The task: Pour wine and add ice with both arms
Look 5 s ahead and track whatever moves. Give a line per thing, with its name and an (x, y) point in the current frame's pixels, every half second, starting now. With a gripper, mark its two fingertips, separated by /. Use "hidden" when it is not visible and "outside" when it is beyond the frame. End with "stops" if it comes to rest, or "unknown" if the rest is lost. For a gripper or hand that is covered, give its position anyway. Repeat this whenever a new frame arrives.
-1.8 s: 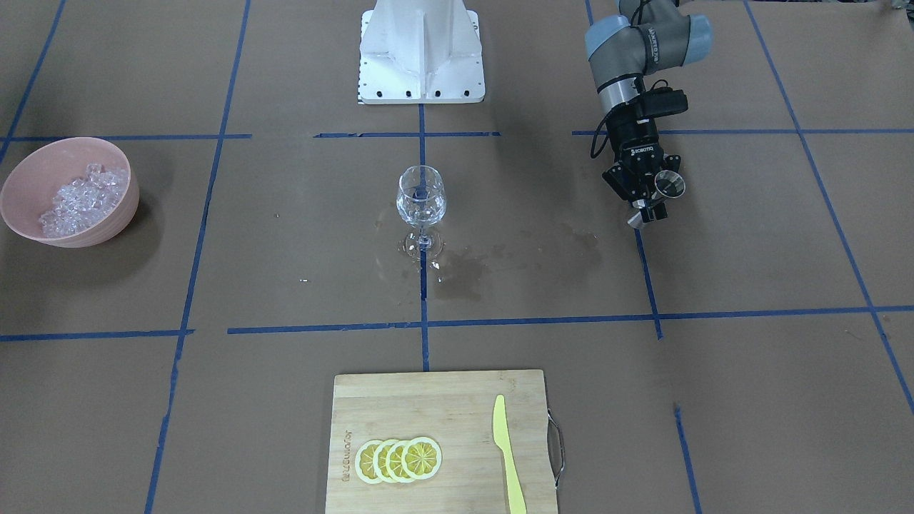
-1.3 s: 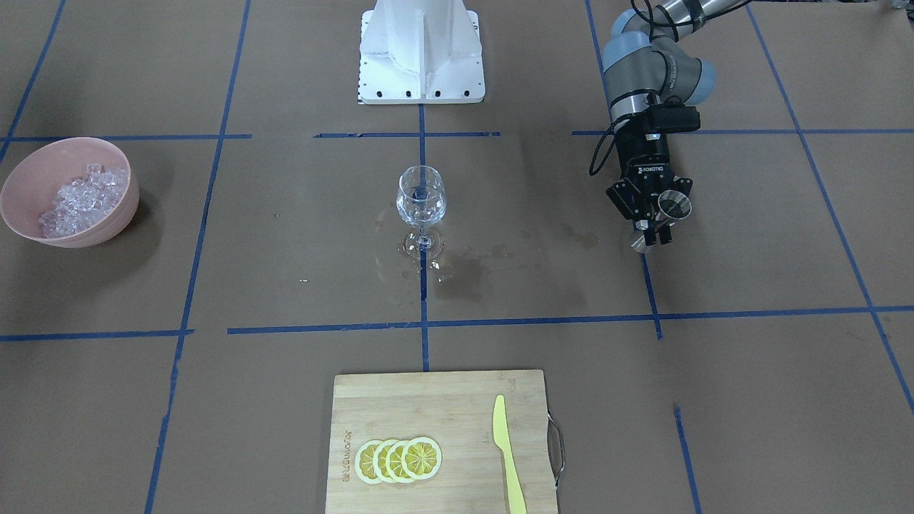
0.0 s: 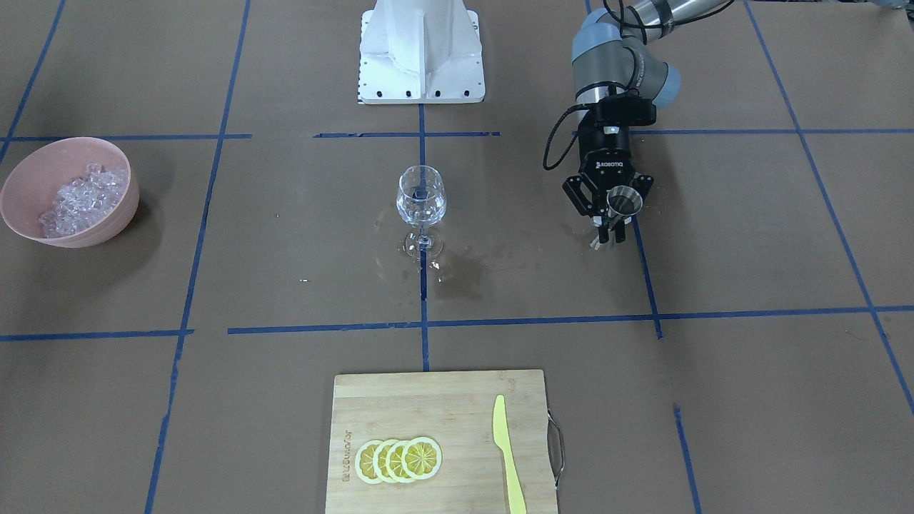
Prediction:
steel jigger: (618, 214) (579, 196) (539, 177) (502, 160) (483, 150) (463, 141) (460, 142) (459, 144) (463, 153) (468, 162) (469, 170)
robot's left gripper: (620, 242)/(607, 243) (579, 234)/(566, 234) (538, 208)/(524, 207) (505, 191)/(491, 189) (490, 182)/(476, 181) (471, 173)/(457, 172) (465, 172)/(453, 171) (467, 175)/(454, 174) (472, 180)/(461, 181) (478, 189)/(468, 191) (478, 194)/(470, 196)

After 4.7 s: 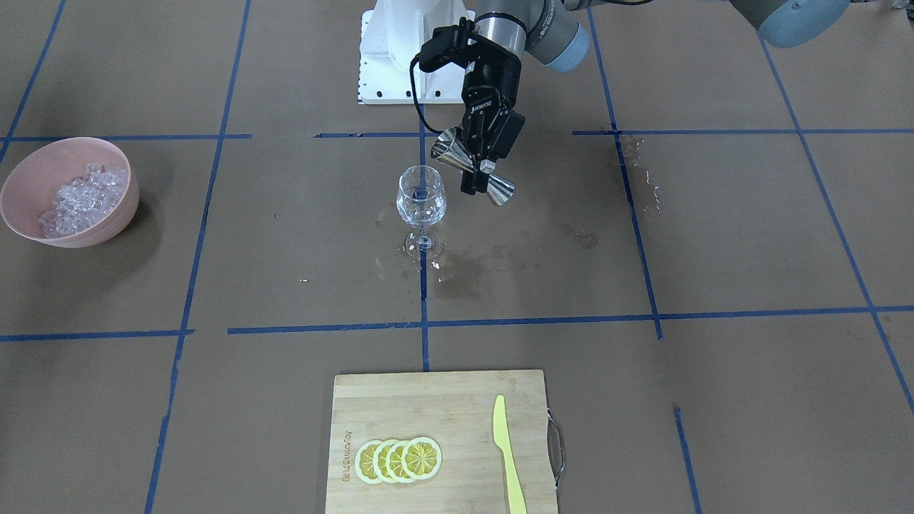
steel jigger: (470, 166) (469, 172) (467, 178) (466, 180) (464, 181) (463, 178) (465, 171) (467, 164) (469, 158) (479, 154) (498, 154)

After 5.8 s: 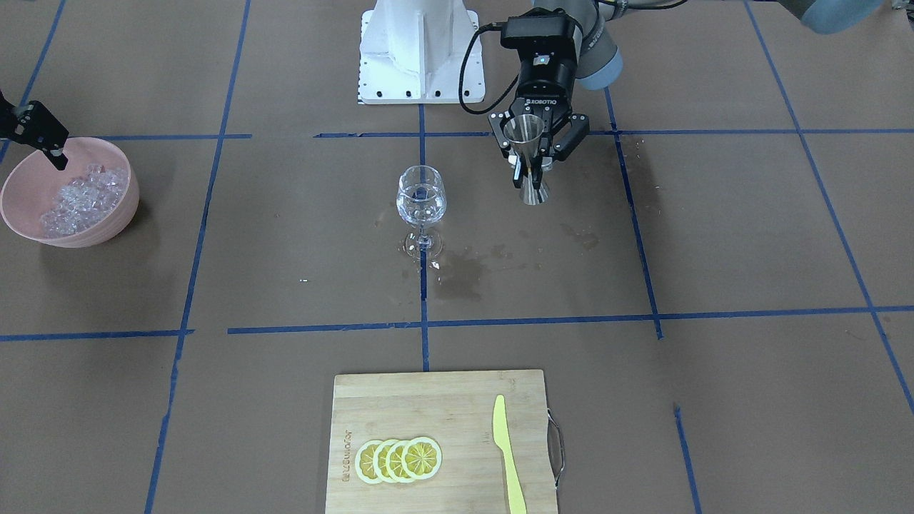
steel jigger: (530, 154) (556, 159) (574, 162) (590, 165) (604, 167) (613, 169) (626, 171) (639, 174) (661, 183) (684, 192) (689, 197)
clear ice cube: (77, 193) (77, 193) (77, 193) (77, 193) (77, 193) (77, 191) (77, 182) (77, 172) (77, 160) (77, 147) (104, 142)
robot's left gripper: (534, 186)/(519, 185) (562, 190)/(547, 189) (572, 192)/(557, 191) (589, 195)/(574, 194) (610, 197)/(596, 196) (616, 197)/(602, 196) (626, 199)/(611, 198) (640, 203)/(625, 202) (671, 209)/(658, 207) (680, 219)/(669, 217) (697, 226)/(686, 226)
robot's right gripper: (63, 168)/outside (79, 180)/(18, 184) (93, 182)/(35, 185) (99, 186)/(43, 189) (100, 192)/(51, 195) (95, 197)/(64, 199) (90, 195)/(78, 196) (88, 174)/(75, 176) (81, 150)/(68, 152) (90, 150)/(77, 152) (115, 150)/(102, 152)

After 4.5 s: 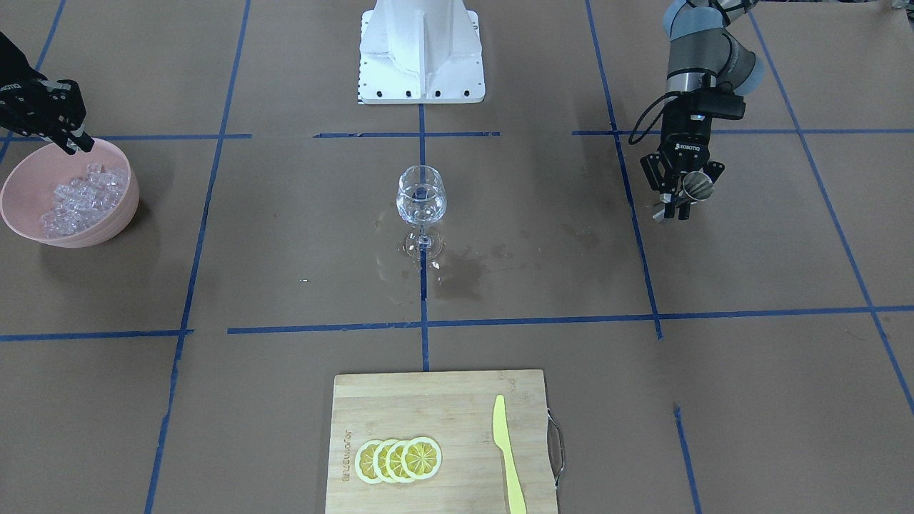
steel jigger: (685, 193) (690, 197) (694, 201) (687, 201) (680, 200) (677, 201) (676, 202) (675, 204) stops
clear ice cube: (77, 146) (107, 142) (136, 138) (146, 133) (157, 127) (173, 125) (191, 123) (208, 123) (226, 124) (244, 124) (256, 126)
robot's left gripper: (682, 220)/(671, 219) (697, 227)/(686, 226) (693, 228)/(682, 227) (683, 223)/(672, 223) (679, 223)/(669, 223) (677, 228)/(666, 228) (676, 228)/(665, 228) (676, 227)/(664, 228) (679, 227)/(661, 227) (691, 222)/(649, 222) (688, 219)/(641, 217)
robot's right gripper: (91, 150)/(79, 152) (118, 149)/(105, 152) (149, 143)/(136, 146) (163, 135)/(150, 139) (172, 129)/(160, 133) (187, 125)/(175, 129) (201, 124)/(189, 129) (228, 125)/(216, 130) (245, 125)/(232, 130) (257, 125)/(244, 130) (266, 125)/(253, 129)

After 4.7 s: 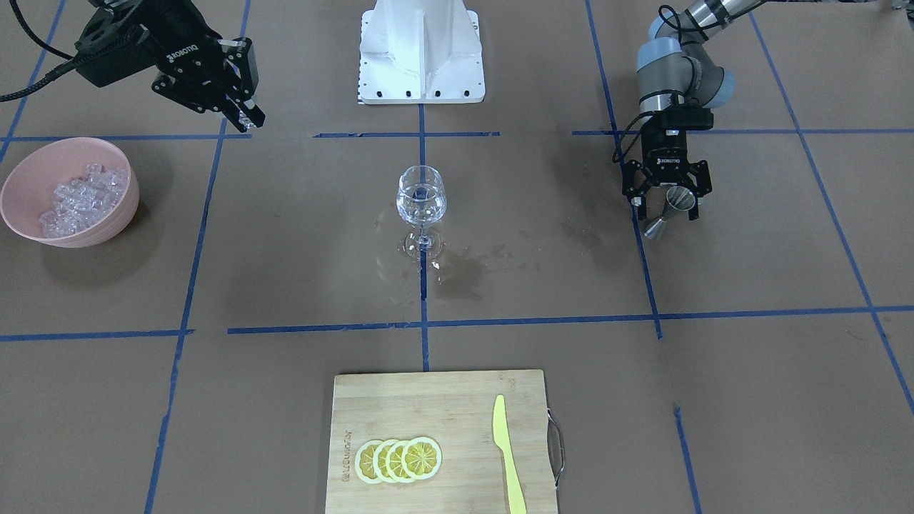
clear ice cube: (250, 124) (260, 127) (269, 130) (279, 132) (310, 142) (344, 149) (371, 156) (395, 163) (417, 170) (418, 180) (420, 190)
robot's left gripper: (692, 220)/(644, 220) (690, 214)/(643, 212) (688, 199)/(641, 193) (669, 179)/(624, 171) (665, 149)/(619, 138) (660, 136)/(615, 124) (662, 129)/(616, 115) (666, 127)/(621, 113) (671, 128)/(626, 114) stops
robot's right gripper: (262, 125)/(249, 129) (266, 125)/(254, 130) (276, 131)/(264, 135) (290, 136)/(277, 140) (318, 145)/(306, 149) (356, 147)/(343, 152) (394, 168)/(381, 173) (414, 179)/(401, 183) (426, 170)/(414, 174) stops

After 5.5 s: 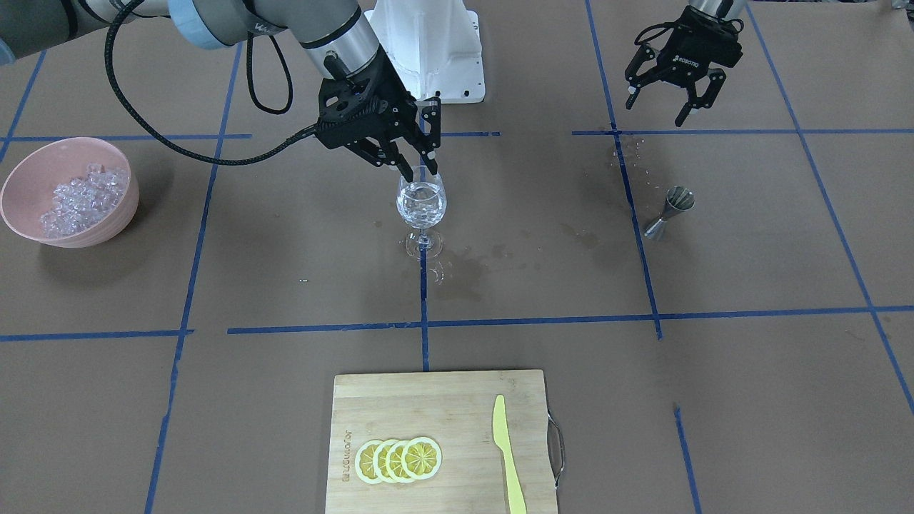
robot's left gripper: (674, 125)/(629, 109) (681, 121)/(635, 102) (710, 123)/(663, 101) (760, 144)/(705, 122) (846, 166)/(776, 147) outside/(870, 175) outside/(909, 189) outside outside outside outside
robot's right gripper: (434, 171)/(412, 178) (445, 163)/(398, 178) (443, 157)/(388, 175) (421, 154)/(363, 171) (334, 182)/(273, 193) (226, 216)/(155, 224) (77, 228)/outside outside outside outside outside

